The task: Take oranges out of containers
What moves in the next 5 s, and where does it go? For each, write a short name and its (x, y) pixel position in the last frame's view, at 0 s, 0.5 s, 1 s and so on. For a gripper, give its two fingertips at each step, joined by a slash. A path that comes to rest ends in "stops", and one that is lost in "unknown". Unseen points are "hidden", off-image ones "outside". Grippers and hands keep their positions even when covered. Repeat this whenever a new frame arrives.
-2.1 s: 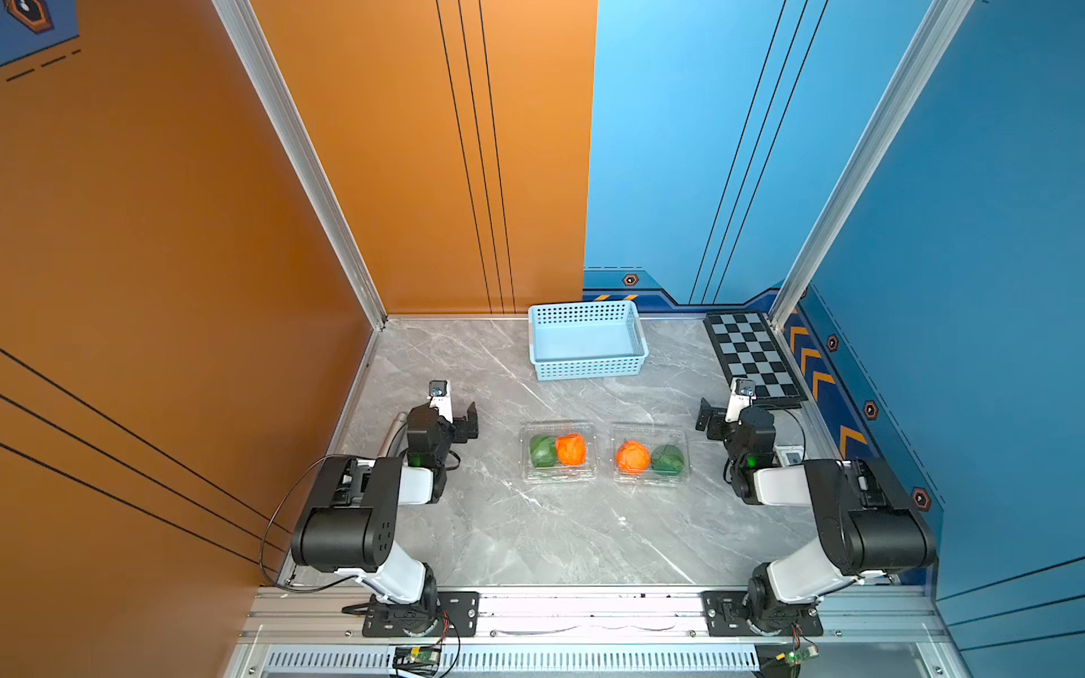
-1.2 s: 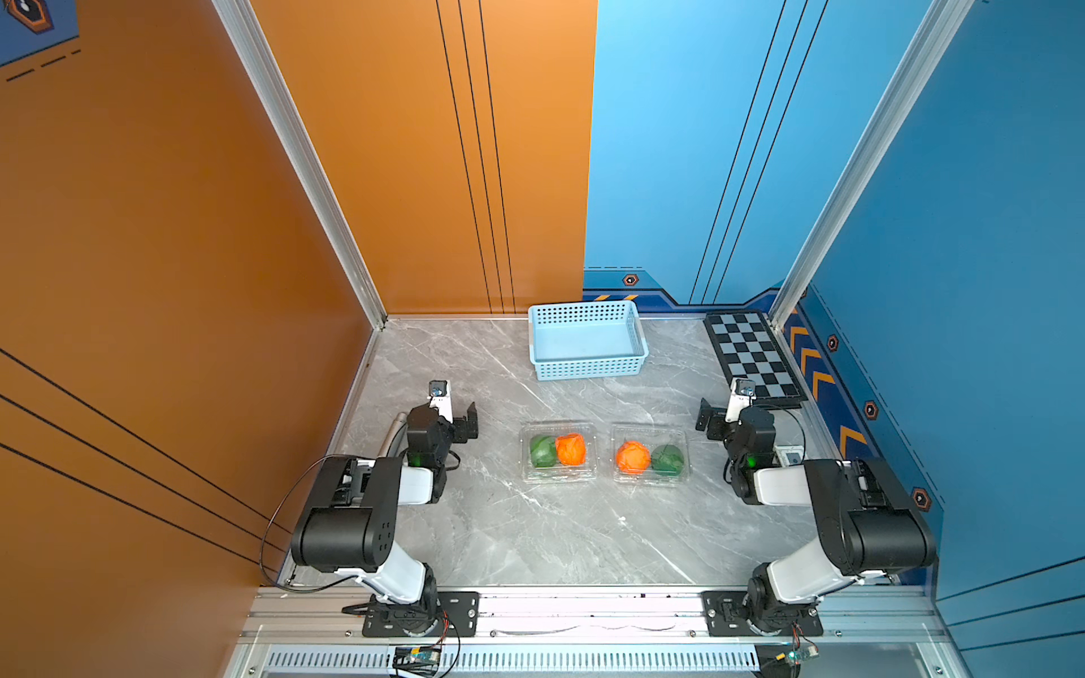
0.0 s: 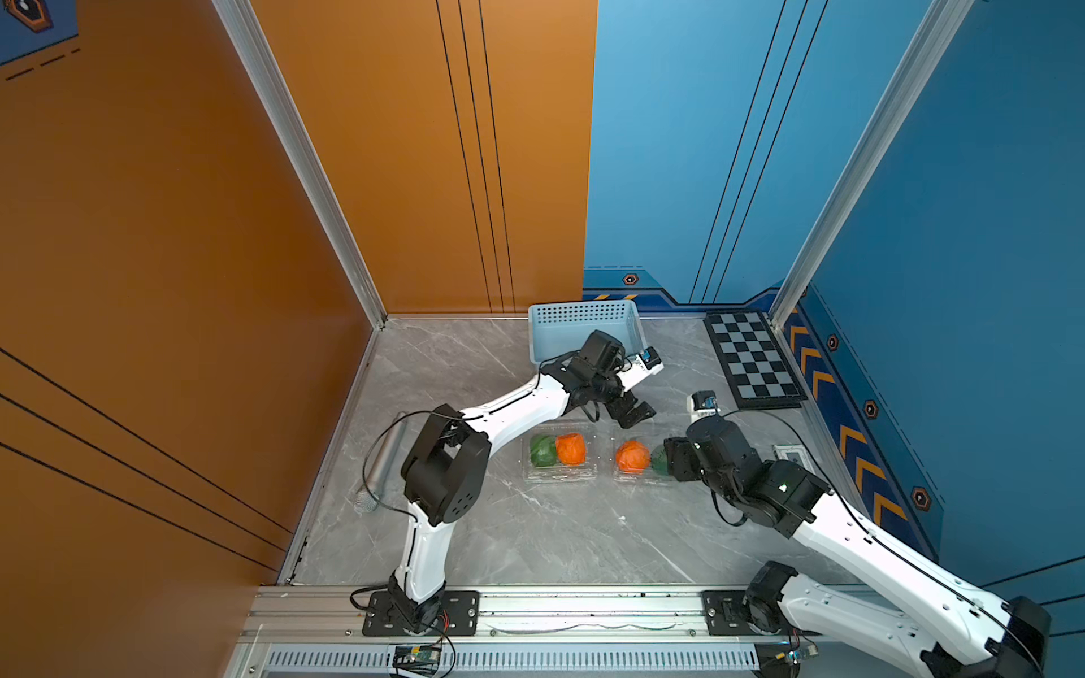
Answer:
dark green fruit: (666, 459) (665, 458) (661, 447) (651, 437) (648, 436) (648, 436) (649, 436) stops
robot's left gripper: (633, 380)/(653, 413) (646, 404)/(662, 434) (631, 427)/(648, 453) (618, 433)/(637, 454) (615, 418)/(634, 431) (621, 432)/(639, 444) (621, 433)/(639, 444) (626, 433)/(643, 443) stops
robot's right gripper: (665, 443)/(696, 441) (670, 499)/(671, 499) (688, 467)/(688, 468) (677, 443)/(678, 444) (677, 456)/(678, 457) (670, 454)/(671, 455) (669, 454)/(670, 455) (681, 456)/(682, 456) (676, 466)/(677, 467) stops

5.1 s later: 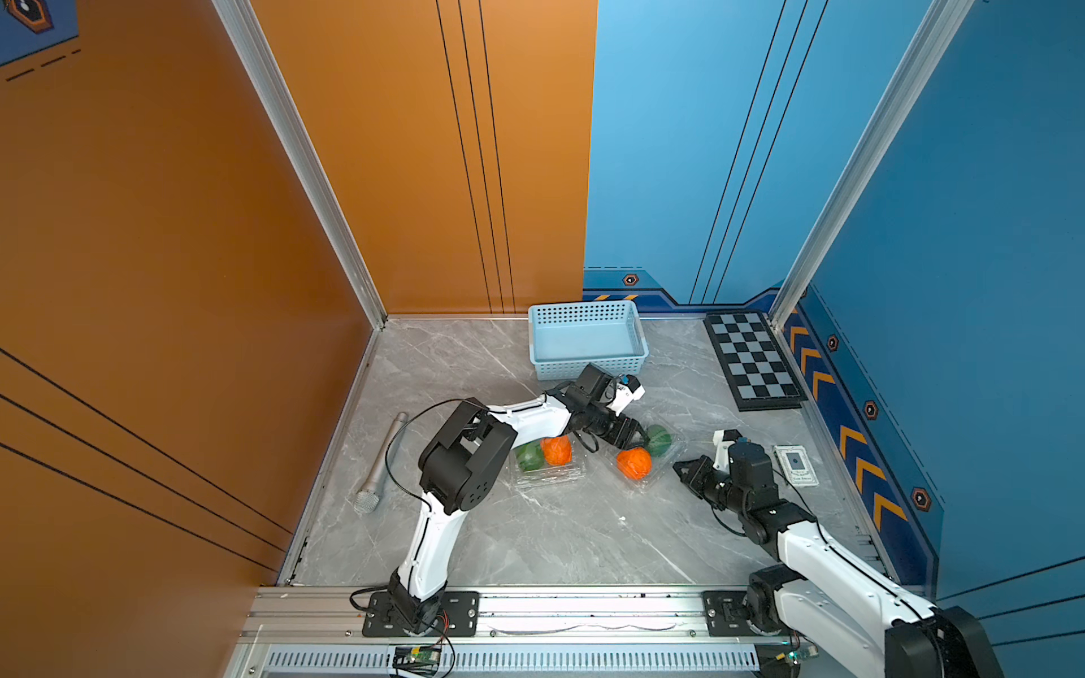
robot's right gripper: (674, 466)/(675, 467) (672, 463)/(673, 464) (672, 457)/(672, 458) (687, 456)/(687, 457) (683, 471)/(683, 471) (675, 465)/(676, 466) (670, 460)/(671, 460) (666, 458)/(666, 458) (658, 450)/(663, 457) (651, 437)/(661, 450) (643, 426)/(655, 441)

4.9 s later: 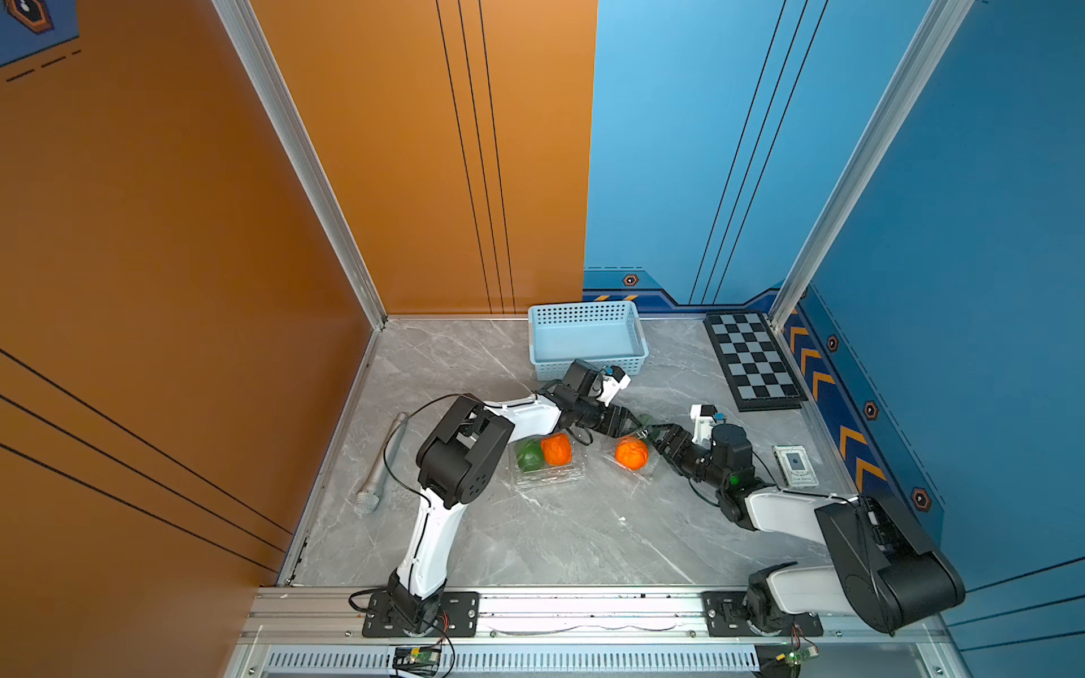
dark green fruit: (643, 429) (637, 427) (635, 426) (635, 421) (631, 423) (638, 421) (641, 424) (641, 421) (633, 392) (614, 348) (608, 340)
robot's left gripper: (624, 423)/(642, 429) (617, 421)/(637, 428) (615, 416)/(636, 420) (617, 413)/(636, 413) (610, 410)/(629, 408) (603, 405)/(624, 402) (596, 370)/(617, 368) (541, 391)/(570, 393) (520, 400)/(552, 404) (517, 407)/(549, 411) (518, 410)/(551, 414)
robot's right gripper: (644, 429)/(656, 443) (640, 424)/(651, 437) (647, 431)/(652, 436) (645, 414)/(654, 424) (638, 412)/(652, 424) (643, 414)/(667, 423) (638, 415)/(665, 421) (629, 420)/(655, 424) (638, 404)/(654, 406) (613, 345)/(628, 345) (598, 339)/(623, 338)

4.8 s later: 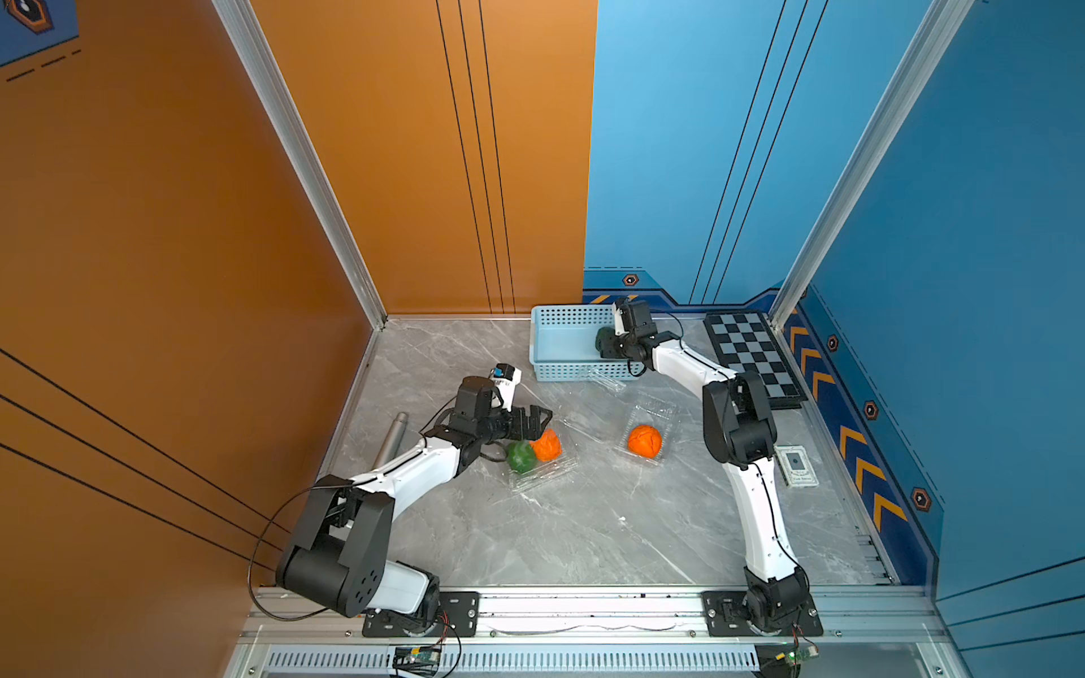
orange: (644, 441) (644, 441) hidden hidden (637, 373) (604, 348) stops
clear plastic clamshell container: (648, 432) (648, 432) (648, 435) (650, 438) (651, 439) (651, 439) (653, 439) (654, 439) (675, 442) hidden hidden
robot's left gripper: (518, 410)/(551, 414) (517, 410)/(549, 414) (518, 408)/(550, 411) (519, 408)/(551, 412) (519, 407)/(551, 411) (512, 403)/(546, 409) (510, 408)/(544, 414) (510, 410)/(544, 416) (504, 408)/(538, 414) (497, 414)/(533, 419) (496, 422)/(531, 427)
robot's right gripper: (599, 342)/(616, 342) (627, 344)/(656, 341) (630, 448)/(661, 442) (634, 445)/(657, 441) (634, 392)/(654, 388) (595, 350)/(612, 347) (611, 348)/(632, 344) (662, 426)/(680, 425) (675, 427)/(691, 429) (679, 405)/(697, 408) (636, 426)/(637, 426)

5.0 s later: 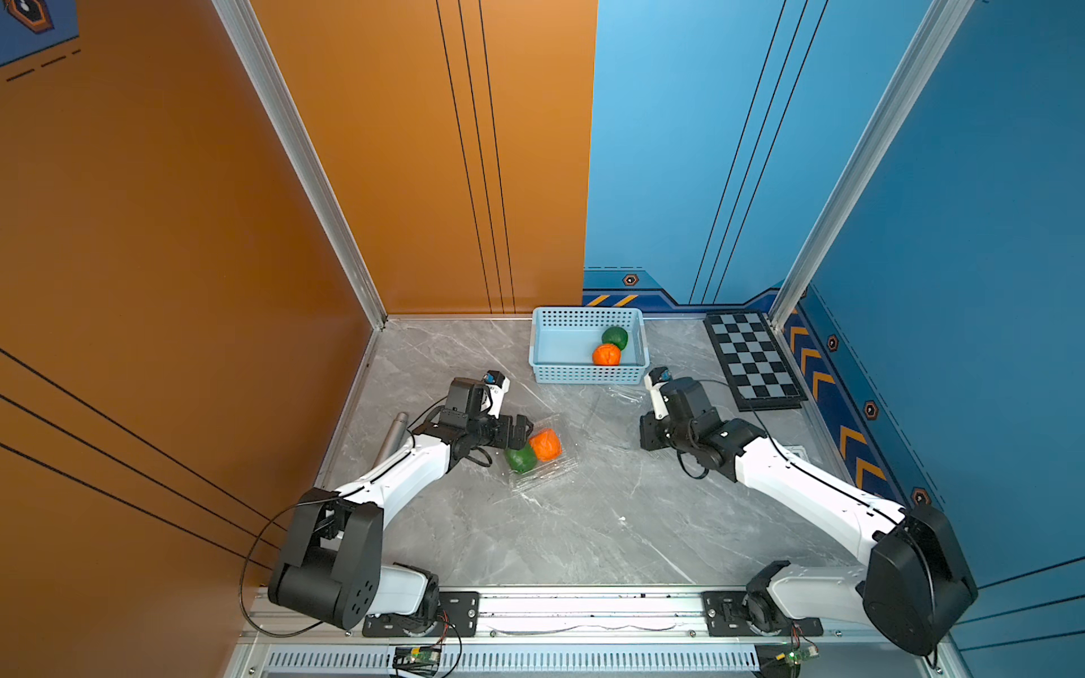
green fruit: (520, 456) (520, 456) (533, 453) (541, 454) (547, 455) (546, 458) (541, 458) stops
robot's left gripper: (496, 421)/(531, 427) (498, 418)/(533, 424) (514, 428)/(548, 436) (510, 438)/(546, 445) (507, 433)/(542, 437) (513, 434)/(547, 439) (516, 432)/(550, 437) (518, 429)/(552, 434) stops
robot's right gripper: (641, 422)/(642, 422) (586, 461)/(586, 461) (571, 440)/(572, 440) (580, 422)/(581, 422) (580, 425)/(581, 425) (575, 429)/(575, 429) (571, 433)/(571, 433) (568, 438)/(568, 438) stops

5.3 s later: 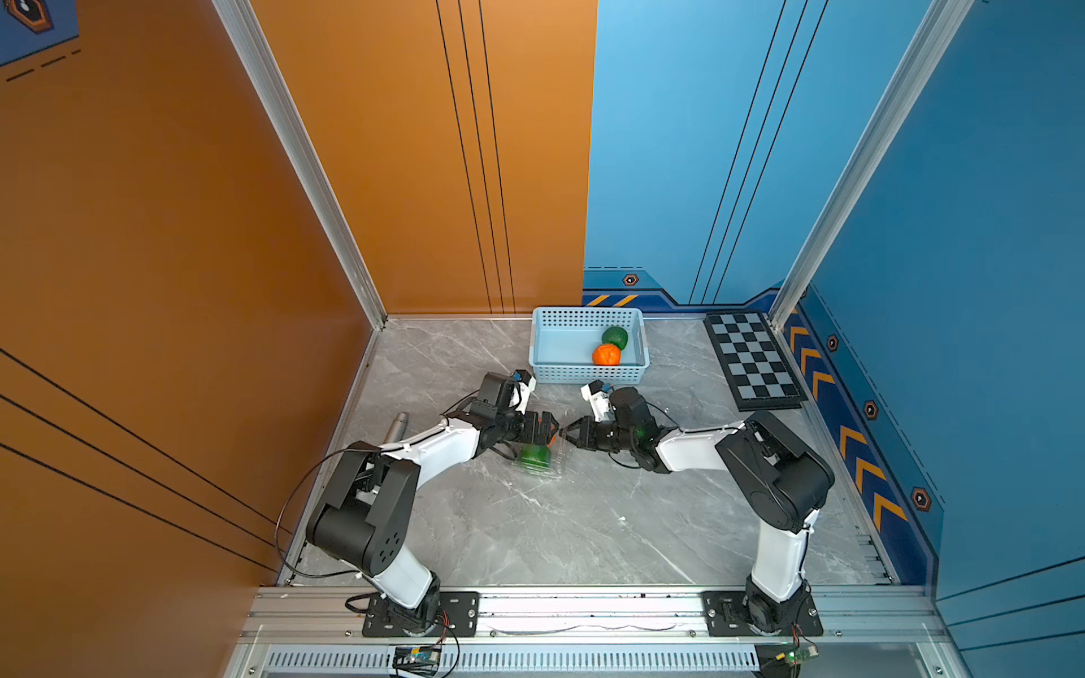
robot's left gripper: (525, 423)/(558, 428) (526, 422)/(559, 426) (525, 421)/(558, 424) (522, 419)/(555, 421) (523, 416)/(555, 417) (522, 413)/(553, 413) (520, 414)/(550, 413) (505, 412)/(535, 407) (480, 384)/(516, 384) (471, 412)/(509, 413) (478, 412)/(515, 415)
robot's right gripper: (559, 433)/(560, 433) (557, 432)/(561, 433) (557, 430)/(563, 432) (555, 428)/(562, 431) (552, 426)/(560, 430) (549, 424)/(559, 429) (544, 426)/(556, 431) (547, 424)/(564, 423) (536, 427)/(559, 420) stops

